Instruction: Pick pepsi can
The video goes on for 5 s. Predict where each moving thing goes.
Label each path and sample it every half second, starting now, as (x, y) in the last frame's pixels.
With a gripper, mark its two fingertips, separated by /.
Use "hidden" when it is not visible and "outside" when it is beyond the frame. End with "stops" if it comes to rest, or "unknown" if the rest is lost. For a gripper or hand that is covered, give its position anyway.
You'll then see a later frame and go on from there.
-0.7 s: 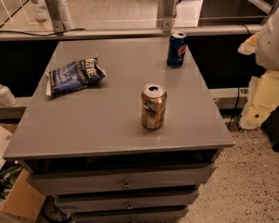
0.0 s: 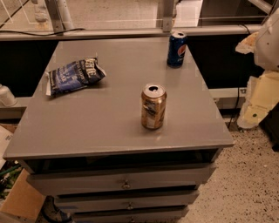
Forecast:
blue Pepsi can: (177, 50) (177, 50) (177, 50) (177, 50) (177, 50) (177, 50) (177, 50) (176, 50) (176, 49) (175, 48) (172, 45)
robot gripper: (242, 126)/(236, 49) (230, 115)/(231, 43) (218, 103)/(226, 37) (207, 93)/(221, 37) (195, 84)/(215, 38) (183, 76)/(206, 38) (176, 71)/(202, 39) (170, 66)/(194, 40) (165, 61)/(183, 41) (163, 56)/(172, 43) (160, 51)/(166, 40)

